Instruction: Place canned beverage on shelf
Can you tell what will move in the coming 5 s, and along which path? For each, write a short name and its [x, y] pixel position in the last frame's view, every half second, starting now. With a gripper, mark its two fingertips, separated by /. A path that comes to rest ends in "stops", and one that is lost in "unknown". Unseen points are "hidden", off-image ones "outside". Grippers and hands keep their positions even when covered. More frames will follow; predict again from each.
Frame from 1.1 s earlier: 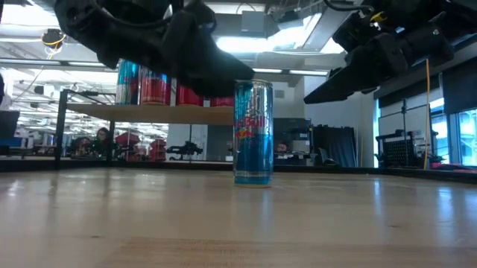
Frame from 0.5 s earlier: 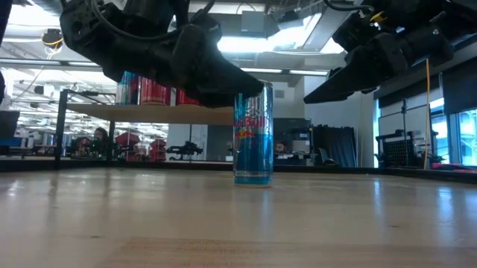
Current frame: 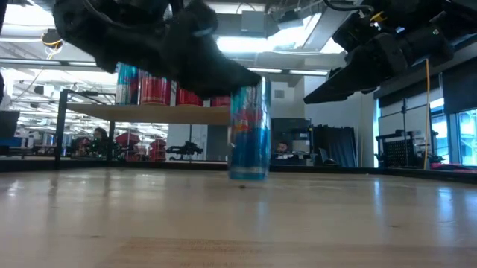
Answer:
blue Red Bull can: [250, 127] [187, 87] [134, 55] [121, 58] [122, 62] [124, 72] [122, 75] stops
robot's left gripper: [256, 89]/[256, 82] [191, 43]/[191, 36] [139, 26]/[142, 20] [123, 35]/[130, 33] [125, 37]/[131, 35] [131, 54]/[137, 52] [129, 62]/[135, 61] [129, 54]/[138, 51] [130, 40]/[139, 36] [154, 17]/[153, 9] [153, 10]/[153, 10]
robot's right gripper: [315, 93]/[305, 102] [315, 93]/[305, 102] [313, 89]/[303, 98] [310, 86]/[302, 96] [310, 86]/[301, 95] [310, 86]/[301, 95] [310, 86]/[301, 95] [310, 86]/[301, 95] [310, 86]/[301, 95] [306, 76]/[298, 87] [305, 81]/[302, 85]

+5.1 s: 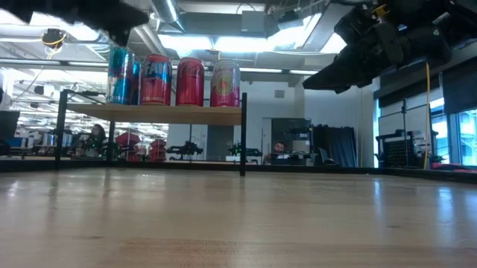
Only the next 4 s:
robot's left gripper: [149, 17]/[149, 17] [134, 47]/[134, 47] [121, 62]/[121, 62] stops
robot's right gripper: [305, 83]/[303, 85] [324, 98]/[323, 99] [344, 102]/[343, 103] [347, 98]/[346, 99] [362, 92]/[362, 93] [369, 83]/[368, 84] stops

